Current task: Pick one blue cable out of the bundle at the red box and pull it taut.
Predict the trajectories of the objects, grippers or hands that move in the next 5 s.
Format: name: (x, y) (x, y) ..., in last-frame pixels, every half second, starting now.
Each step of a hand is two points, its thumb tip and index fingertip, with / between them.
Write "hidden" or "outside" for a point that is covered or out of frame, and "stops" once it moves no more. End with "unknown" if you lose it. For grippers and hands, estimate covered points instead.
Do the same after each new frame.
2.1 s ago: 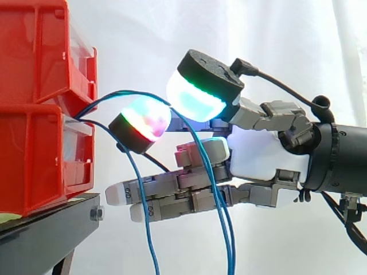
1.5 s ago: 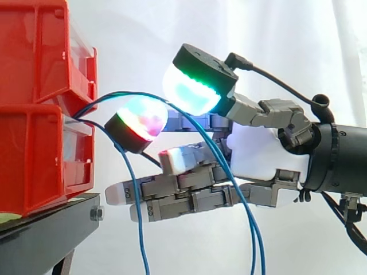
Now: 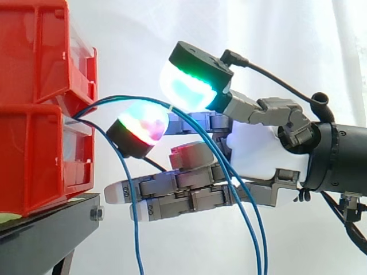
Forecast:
blue cable with white marker: (205, 133) (207, 131) (209, 129) (211, 128) (205, 135) (196, 146) (200, 146) (197, 144) (201, 144) (204, 144) (206, 144)
plain blue cable: (202, 134) (204, 133) (206, 131) (209, 129) (202, 136) (191, 146) (196, 146) (194, 144) (196, 144) (199, 143) (201, 143)
five-fingered robot hand: (169, 94)/(158, 107) (169, 90)/(158, 106) (169, 85)/(158, 104) (169, 81)/(158, 103) (168, 94)/(159, 110) (166, 117)/(160, 121) (171, 100)/(161, 119) (168, 111)/(161, 117) (168, 105)/(162, 117) (169, 99)/(162, 116) (172, 102)/(163, 116)

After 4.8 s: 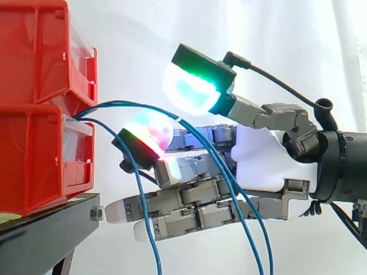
blue cable with white marker: (206, 144) (205, 144) (195, 142) (190, 142) (202, 140) (202, 139) (204, 140) (208, 139) (205, 137) (198, 133) (201, 134)
plain blue cable: (202, 143) (201, 143) (193, 141) (189, 140) (199, 139) (199, 138) (198, 139) (202, 139) (201, 136) (196, 133) (198, 133)
five-fingered robot hand: (171, 98)/(162, 116) (174, 108)/(164, 117) (173, 113)/(164, 115) (179, 121)/(163, 112) (173, 111)/(164, 112) (169, 106)/(165, 112) (172, 100)/(164, 111) (174, 89)/(164, 111) (174, 91)/(167, 110) (175, 103)/(171, 109) (178, 104)/(170, 107)

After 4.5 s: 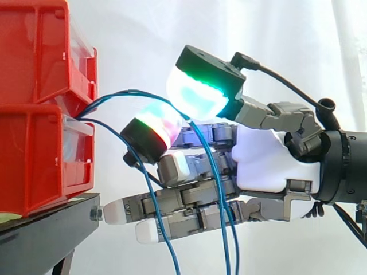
blue cable with white marker: (198, 133) (201, 134) (203, 134) (205, 135) (204, 133) (202, 132) (198, 128) (196, 127) (193, 128) (194, 129) (214, 128)
plain blue cable: (196, 133) (198, 133) (200, 132) (202, 132) (201, 131) (199, 130) (195, 124) (193, 122) (191, 123) (191, 126) (208, 128)
five-fingered robot hand: (175, 103)/(171, 109) (178, 104)/(170, 107) (181, 105)/(168, 105) (183, 105)/(167, 104) (179, 102)/(168, 104) (174, 98)/(170, 104) (174, 93)/(170, 99) (175, 92)/(169, 96) (178, 99)/(168, 95) (181, 104)/(165, 97) (175, 87)/(169, 100)

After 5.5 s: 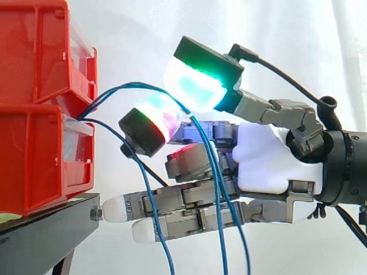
blue cable with white marker: (201, 129) (201, 129) (201, 129) (201, 128) (213, 125) (217, 125) (201, 130) (200, 136) (202, 135) stops
plain blue cable: (197, 126) (197, 125) (197, 125) (196, 125) (205, 124) (209, 124) (190, 127) (175, 129) (177, 130) (166, 136) (153, 140)
five-fingered robot hand: (173, 95)/(170, 100) (173, 92)/(171, 99) (173, 92)/(170, 99) (179, 94)/(168, 97) (177, 86)/(170, 96) (173, 83)/(173, 98) (174, 81)/(169, 101) (179, 54)/(162, 103) (179, 87)/(161, 104) (176, 97)/(162, 103) (177, 75)/(163, 103)

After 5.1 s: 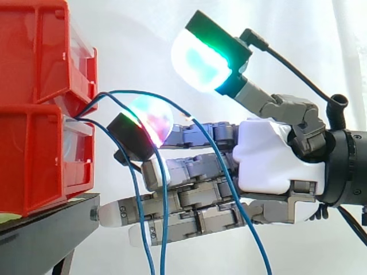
blue cable with white marker: (205, 135) (205, 135) (214, 131) (214, 131) (206, 128) (193, 125) (187, 123) (186, 123) (186, 123) (188, 125) (190, 127)
plain blue cable: (151, 141) (149, 142) (158, 143) (158, 142) (162, 141) (170, 138) (163, 142) (145, 151) (131, 159) (128, 162) (124, 164)
five-fingered robot hand: (177, 69)/(163, 103) (190, 46)/(163, 103) (198, 66)/(166, 102) (196, 84)/(167, 102) (191, 100)/(168, 101) (184, 114)/(170, 99) (180, 119)/(169, 98) (178, 117)/(168, 97) (177, 115)/(167, 97) stops

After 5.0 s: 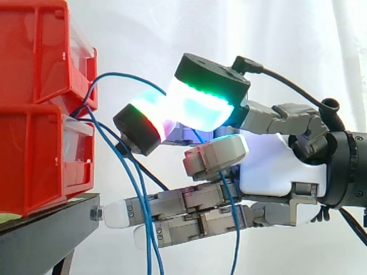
blue cable with white marker: (190, 127) (195, 128) (197, 125) (208, 129) (210, 130) (213, 129) (210, 131) (208, 135) (212, 145) (219, 155) (222, 152)
plain blue cable: (124, 164) (122, 165) (123, 168) (130, 172) (130, 172) (128, 173) (127, 173) (129, 173) (141, 175) (145, 176) (144, 176)
five-fingered robot hand: (175, 113)/(166, 97) (175, 111)/(166, 97) (174, 100)/(167, 97) (169, 79)/(170, 101) (172, 73)/(170, 102) (168, 85)/(171, 101) (168, 93)/(172, 104) (174, 103)/(178, 113) (198, 132)/(205, 140) (224, 156)/(231, 162) (231, 154)/(237, 159)

